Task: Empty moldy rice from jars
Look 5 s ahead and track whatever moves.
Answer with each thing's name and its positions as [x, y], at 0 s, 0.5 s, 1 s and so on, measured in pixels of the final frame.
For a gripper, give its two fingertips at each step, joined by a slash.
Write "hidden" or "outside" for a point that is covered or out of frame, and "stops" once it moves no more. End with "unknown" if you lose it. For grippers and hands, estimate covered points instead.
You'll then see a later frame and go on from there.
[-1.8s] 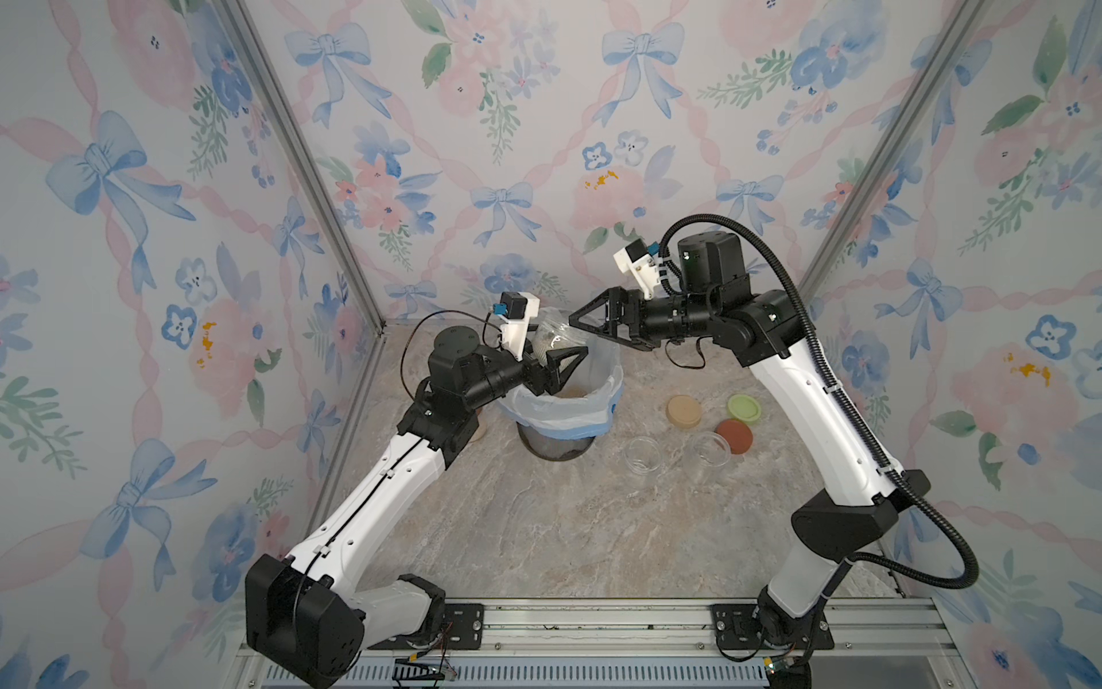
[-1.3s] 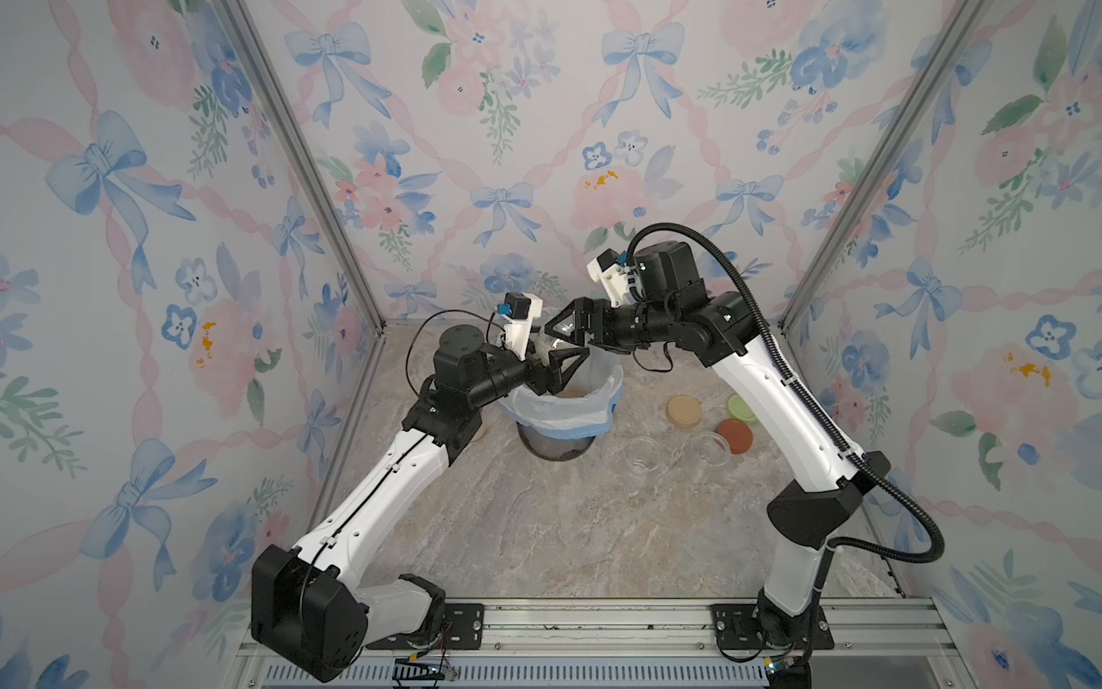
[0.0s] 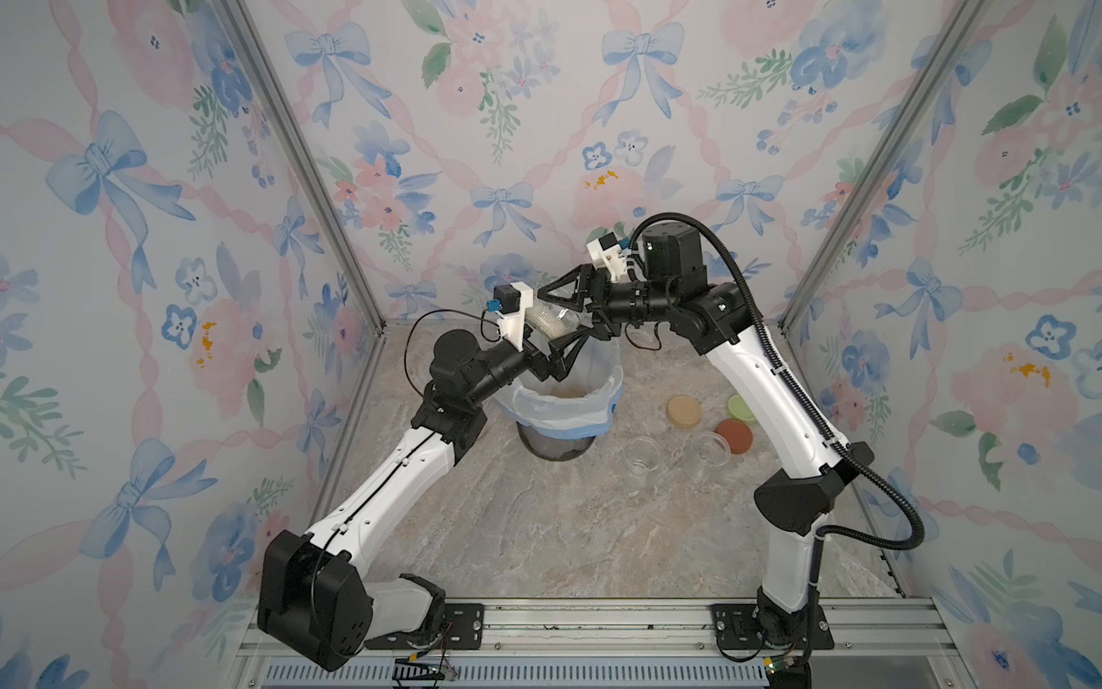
open clear glass jar: [551, 320] [542, 320] [539, 320] [543, 315] [548, 312] [553, 312] [559, 352] [556, 336] [554, 329] [562, 330] [563, 326]
robot's left gripper: [552, 305]/[588, 332] [540, 302]/[575, 326] [538, 302]/[568, 320] [545, 310]/[574, 326] [526, 308]/[562, 317] [539, 309]/[578, 314] [538, 378]/[577, 377] [555, 350]/[587, 332] [537, 342]/[576, 339] [537, 316]/[578, 314] [548, 319]/[588, 322]
robot's right gripper: [540, 295]/[559, 318] [534, 297]/[547, 326] [534, 295]/[545, 325] [561, 296]/[579, 328] [596, 310]/[624, 332] [611, 321]/[639, 342] [632, 314]/[657, 336] [631, 312]/[656, 334] [629, 310]/[653, 334] [627, 304]/[651, 329] [620, 307]/[641, 339]

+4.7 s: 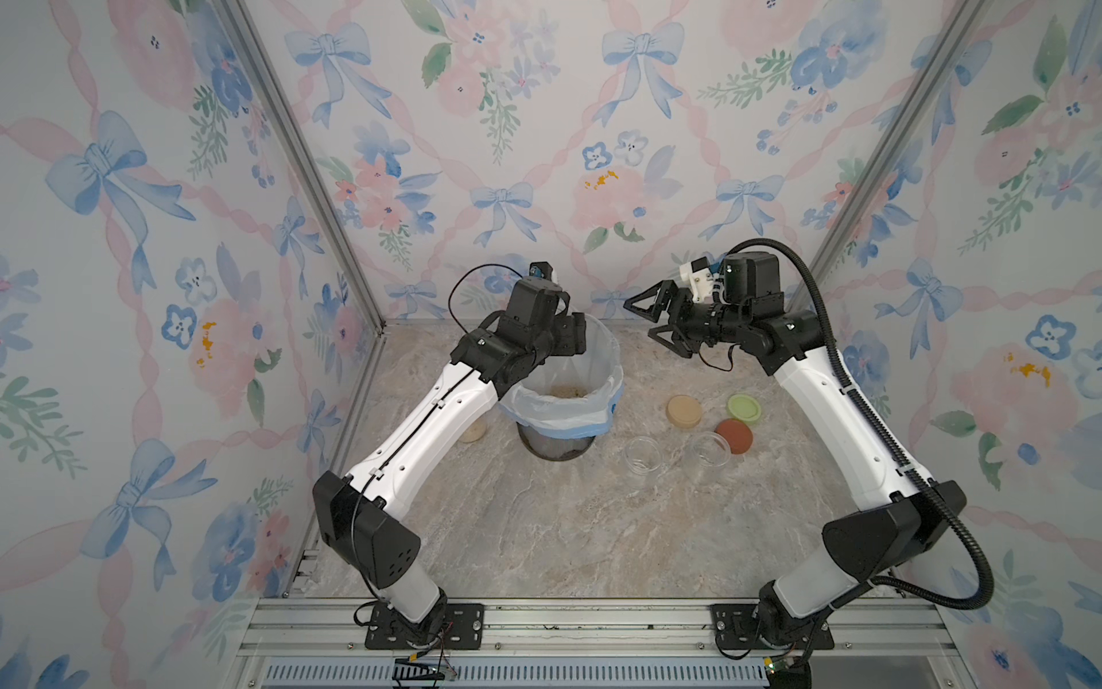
open clear glass jar: [563, 329] [563, 324] [561, 322] [558, 321] [554, 323] [552, 324] [552, 321] [567, 318] [610, 331] [654, 357] [678, 366]
robot's left gripper: [543, 325]/[583, 324] [549, 316]/[588, 323] [537, 314]/[574, 330] [549, 312]/[583, 330] [547, 308]/[581, 326] [549, 306]/[582, 323] [544, 303]/[581, 322] [536, 306]/[574, 327] [524, 320]/[564, 346] [524, 339]/[564, 366] [526, 349]/[566, 375]
robot's right gripper: [625, 305]/[648, 333] [612, 308]/[631, 343] [586, 294]/[597, 335] [559, 288]/[572, 328] [538, 301]/[555, 340] [538, 303]/[551, 338] [534, 301]/[549, 335] [551, 291]/[568, 320] [584, 315]/[611, 332] [654, 348]/[689, 357] [685, 353]/[722, 360]

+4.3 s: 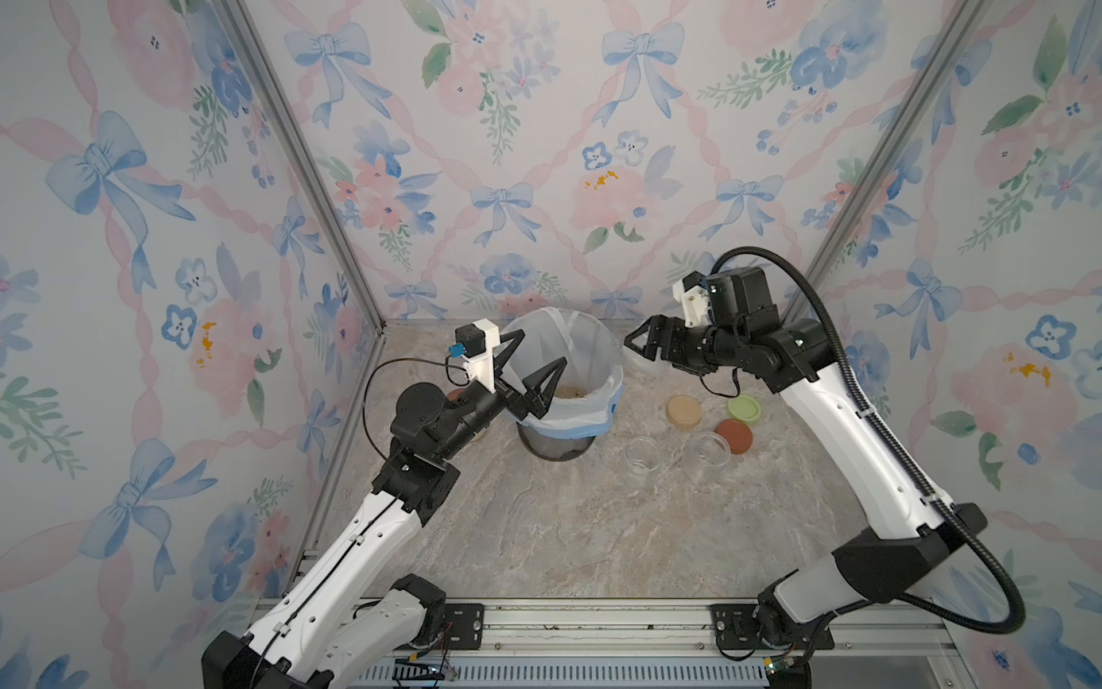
open clear glass jar: [644, 353] [668, 363] [692, 372] [708, 368] [716, 363] stops
robot's left gripper: [523, 333]/[564, 361] [525, 346]/[565, 371] [528, 353]/[567, 378] [533, 351]/[571, 373] [533, 354]/[571, 376] [523, 354]/[563, 376] [500, 368]/[544, 381] [469, 390]/[516, 393] [420, 413]/[470, 406] [391, 423]/[444, 407] [435, 444]/[482, 436]
robot's right gripper: [628, 341]/[661, 353] [676, 354]/[714, 362] [690, 366]/[724, 372] [702, 355]/[733, 362] [699, 357]/[733, 365] [696, 360]/[735, 366] [686, 337]/[734, 339] [608, 353]/[657, 342] [514, 364]/[559, 349] [468, 374]/[511, 354] [497, 365]/[540, 348]

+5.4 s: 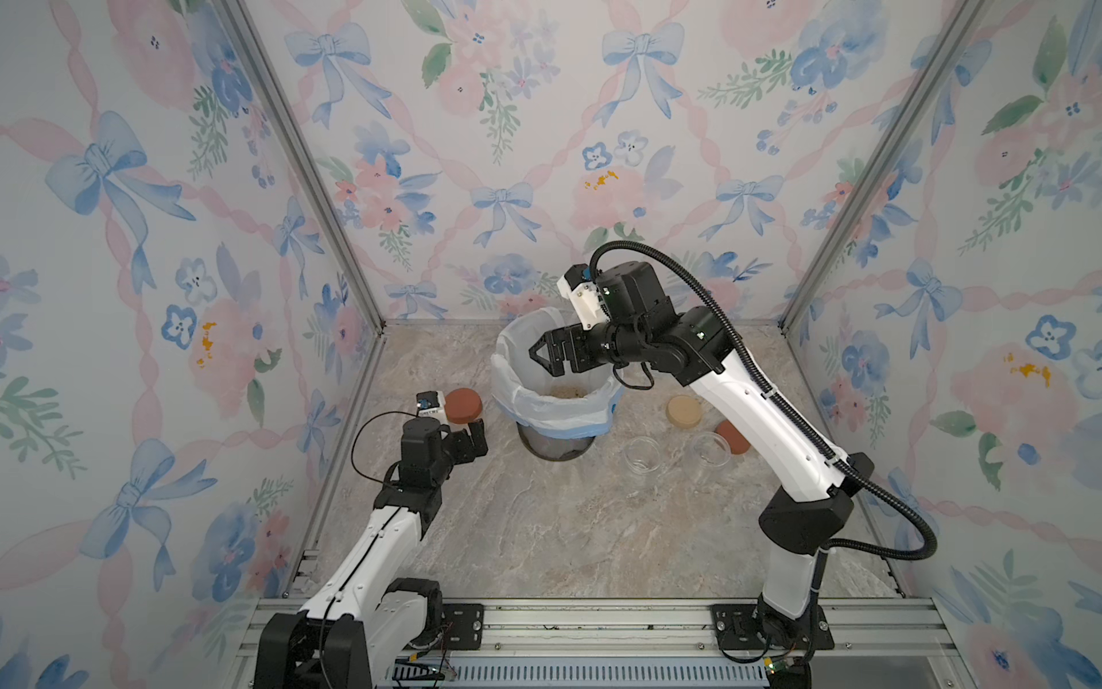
robot's left gripper: [440, 430]/[482, 422] [457, 393]/[497, 391] [460, 387]/[498, 387] [455, 398]/[495, 397] [450, 391]/[490, 389] [452, 400]/[493, 399] [445, 402]/[487, 400] [443, 402]/[485, 400] [434, 394]/[476, 390] [438, 414]/[480, 410] [448, 414]/[485, 412]
robot's right gripper: [532, 352]/[573, 340] [548, 342]/[588, 336] [554, 337]/[593, 333] [554, 336]/[593, 333] [554, 337]/[593, 333] [554, 342]/[594, 339] [553, 342]/[593, 338] [554, 341]/[594, 338] [554, 342]/[594, 338] [556, 343]/[596, 339] [568, 346]/[610, 342]

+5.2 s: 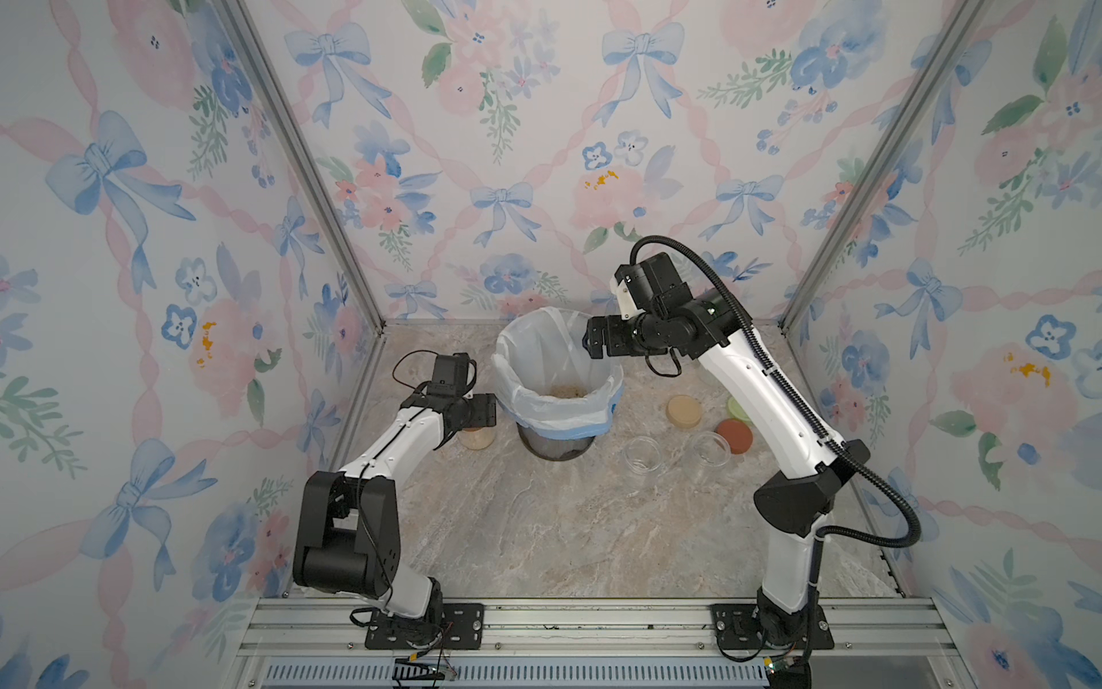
bin with plastic liner: [560, 384] [560, 384] [565, 382] [582, 375] [599, 368] [606, 365] [606, 365] [606, 365] [563, 367] [546, 369] [529, 370]
rice jar with red-brown lid: [475, 424] [489, 431] [510, 446] [533, 448] [557, 450] [570, 452] stops
robot's left gripper: [456, 413]/[493, 411] [469, 420]/[505, 420] [492, 434]/[529, 435] [520, 434]/[556, 434] [545, 433]/[580, 439] [553, 443]/[589, 453] [542, 468]/[583, 482] [533, 457]/[576, 471] [501, 440]/[546, 446] stops
robot's right gripper: [585, 342]/[630, 340] [596, 349]/[639, 347] [586, 333]/[626, 332] [603, 324]/[644, 324] [612, 308]/[656, 309] [633, 313]/[678, 316] [640, 318]/[684, 322] [629, 329]/[661, 334] [579, 325]/[603, 331] [551, 320]/[584, 331] [580, 305]/[621, 311]

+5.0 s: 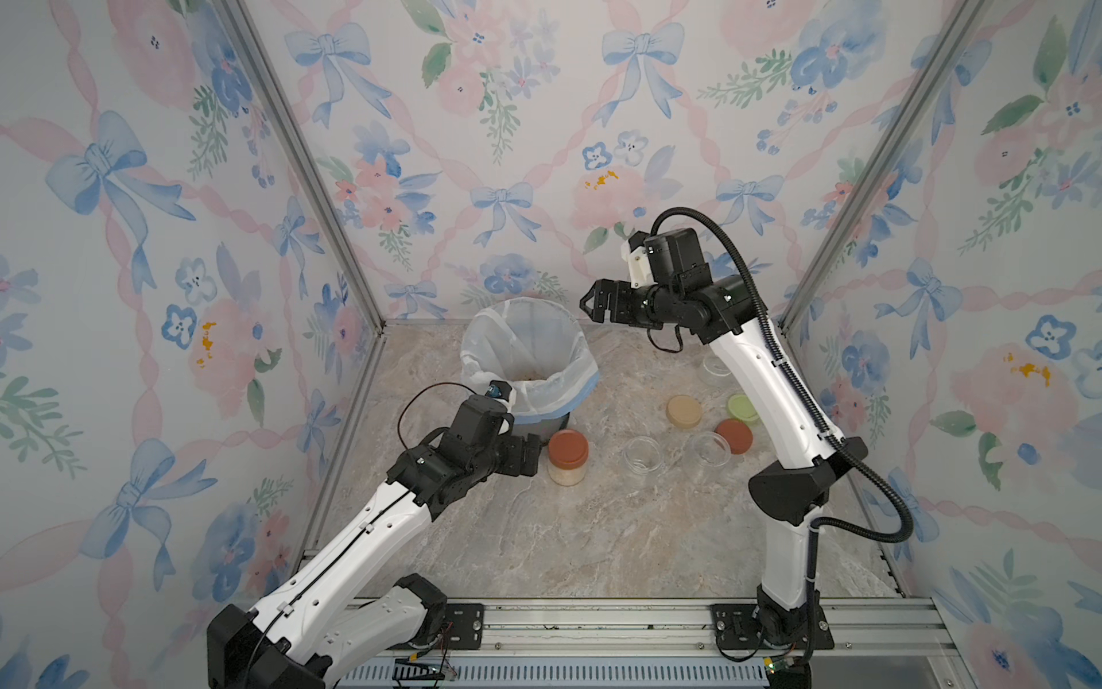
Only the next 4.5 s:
rice jar with red-brown lid: [568, 458] [568, 458] [568, 458] [568, 458] [569, 458] [578, 456] [606, 436] [629, 419] stops
robot's left gripper: [495, 438]/[540, 446] [490, 425]/[536, 434] [469, 438]/[516, 446] [464, 447]/[512, 455] [465, 448]/[512, 456] [466, 450]/[513, 459] stops
robot's right gripper: [580, 305]/[621, 311] [577, 411]/[622, 402] [558, 453]/[602, 440] [548, 459]/[590, 445] [545, 462]/[586, 448] [561, 455]/[597, 446] [592, 435]/[629, 432] [617, 414]/[659, 415] stops

